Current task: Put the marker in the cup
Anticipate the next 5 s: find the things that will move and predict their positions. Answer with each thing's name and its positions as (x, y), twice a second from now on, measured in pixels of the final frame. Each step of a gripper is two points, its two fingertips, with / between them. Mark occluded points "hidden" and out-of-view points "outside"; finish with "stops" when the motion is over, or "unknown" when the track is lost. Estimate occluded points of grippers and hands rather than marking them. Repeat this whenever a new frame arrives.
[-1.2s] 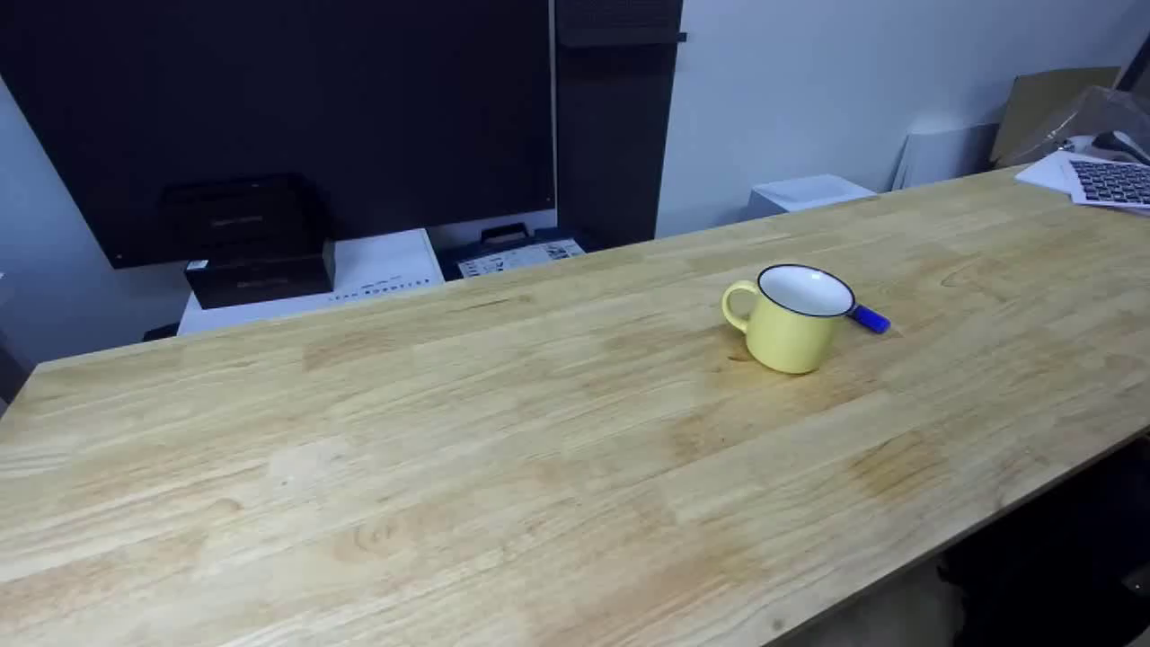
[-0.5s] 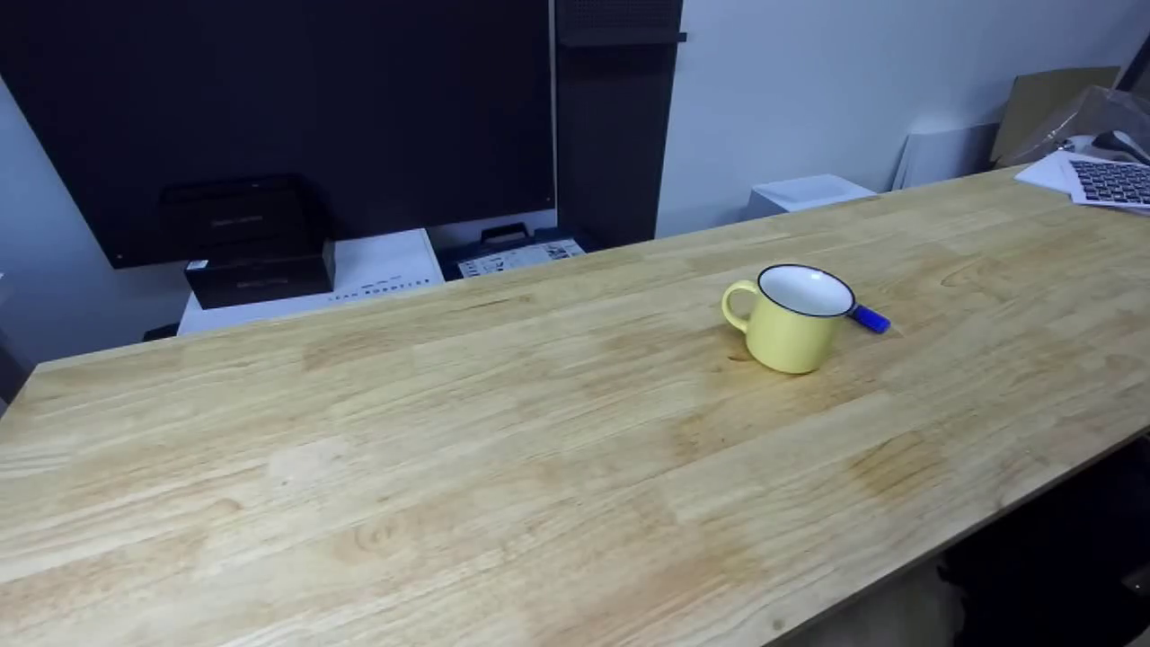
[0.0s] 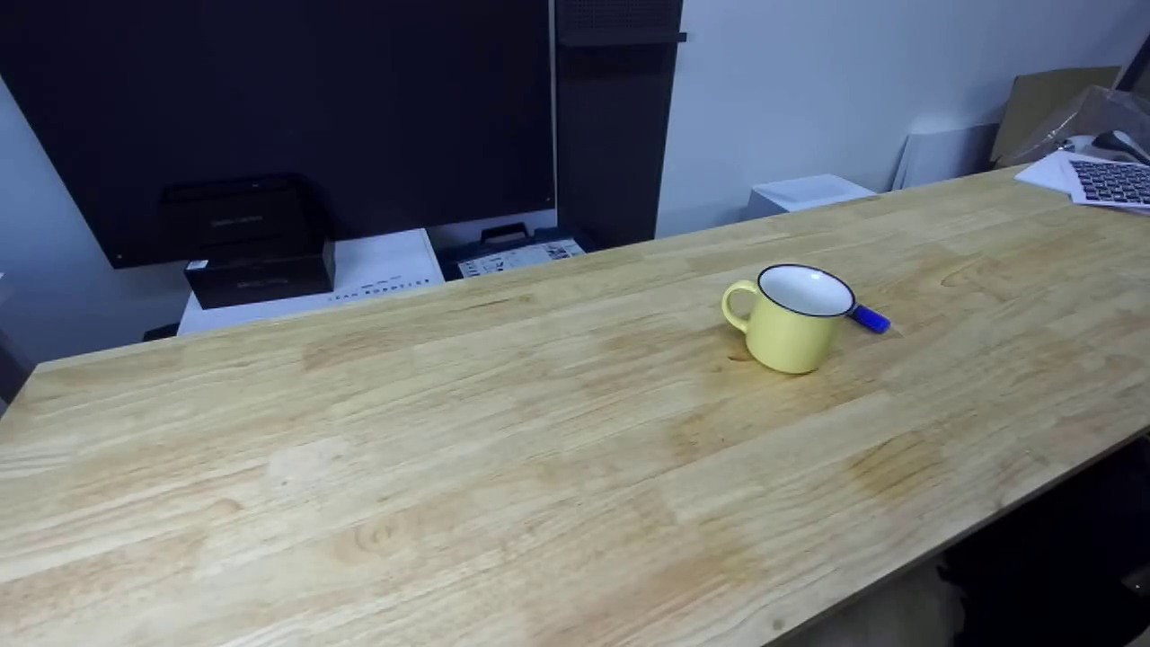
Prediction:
blue-capped marker: (843, 306) (843, 306) (843, 306) (843, 306) (843, 306) (843, 306) (843, 306) (843, 306) (843, 305) (850, 297) (875, 265)
gripper: outside outside (946, 40)/(895, 49) (904, 81)/(854, 87) (899, 141)/(851, 152) (889, 213)/(843, 225) (864, 241)/(820, 254) (857, 275)/(816, 290) (848, 298)/(825, 308) (840, 299)/(831, 304) (869, 265)/(858, 269)

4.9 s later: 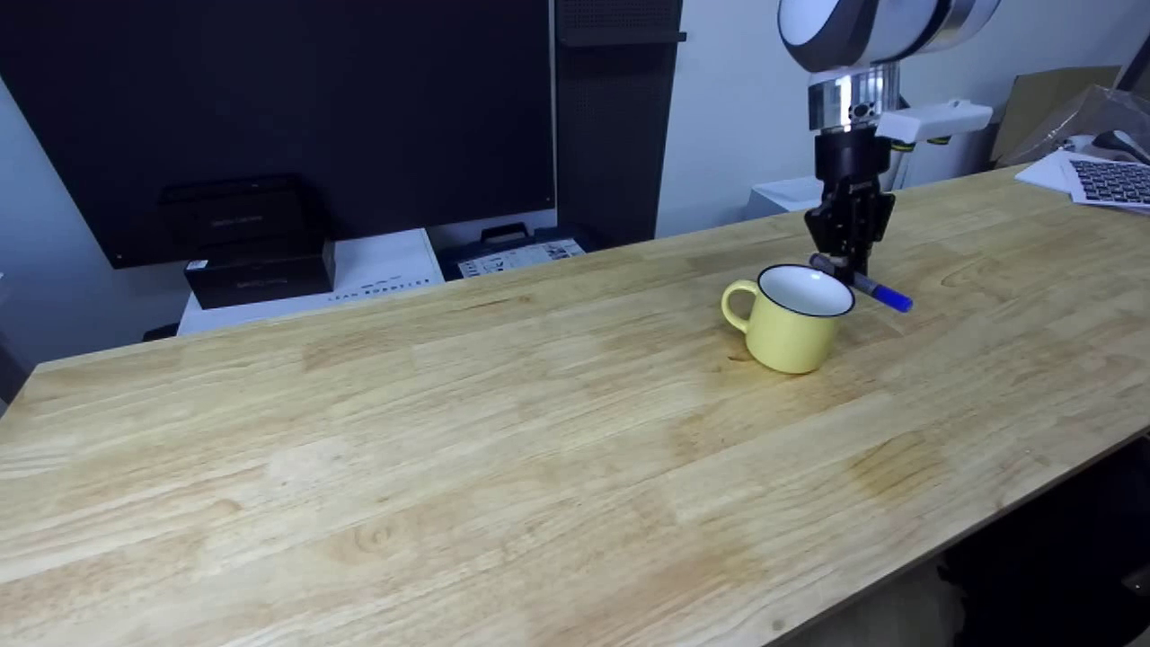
blue-capped marker: (861, 282) (937, 222) (954, 195) (929, 189) (892, 210) (875, 232) (864, 243) (865, 265) (865, 279) (854, 289) (841, 291)
gripper: (856, 281)/(846, 285) (921, 220)/(907, 224) (969, 194)/(955, 198) (908, 196)/(896, 197) (876, 224)/(863, 224) (862, 242)/(849, 242) (853, 251)/(840, 251) (855, 276)/(842, 275) (857, 289)/(843, 288) (847, 299)/(833, 299) (833, 301)/(820, 300)

